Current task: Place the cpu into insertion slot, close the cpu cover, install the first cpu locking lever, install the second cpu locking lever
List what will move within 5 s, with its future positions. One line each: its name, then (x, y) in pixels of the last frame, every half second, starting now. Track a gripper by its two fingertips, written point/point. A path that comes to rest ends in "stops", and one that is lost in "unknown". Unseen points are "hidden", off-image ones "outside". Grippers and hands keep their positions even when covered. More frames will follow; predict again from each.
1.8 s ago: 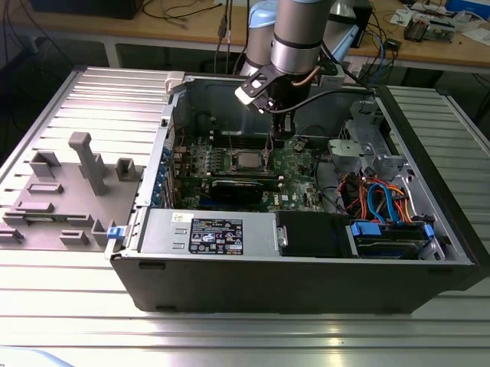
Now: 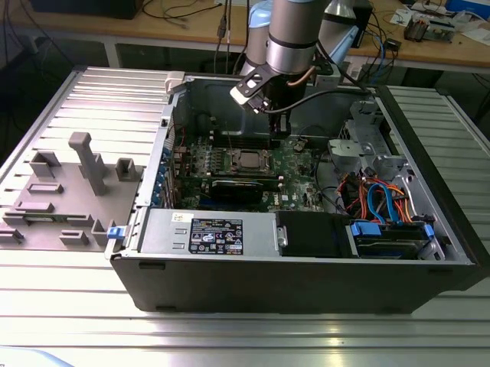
gripper: (274, 146)/(274, 146) (274, 146)/(274, 146) (271, 146)/(271, 146) (267, 147)/(267, 147) (263, 148)/(263, 148) (263, 148)/(263, 148) (261, 149)/(261, 149) (253, 152)/(253, 152) (244, 155)/(244, 155) (241, 157)/(241, 157) (240, 160)/(240, 160)

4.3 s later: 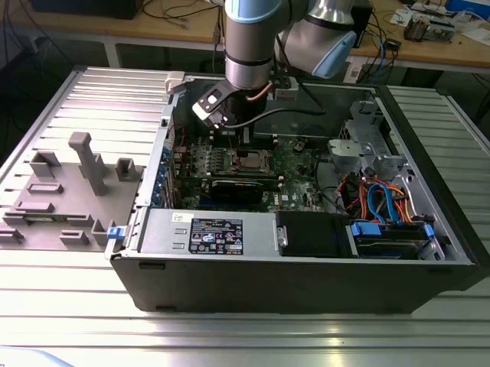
gripper: (242, 156)/(242, 156) (241, 159)/(241, 158) (240, 159)/(240, 159) (251, 158)/(251, 158) (252, 158)/(252, 158) (252, 158)/(252, 158) (252, 158)/(252, 158) (252, 155)/(252, 155) stops

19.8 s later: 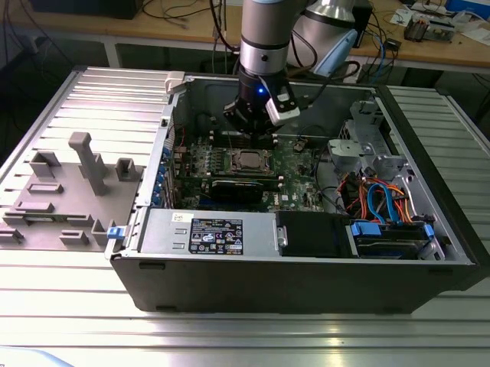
gripper: (254, 147)/(253, 147) (253, 146)/(253, 146) (252, 145)/(252, 145) (249, 145)/(248, 145) (248, 145)/(247, 145) (247, 145)/(247, 145) (239, 145)/(239, 145) (236, 143)/(236, 143) (229, 142)/(229, 142) (221, 140)/(221, 140) (220, 136)/(219, 136)

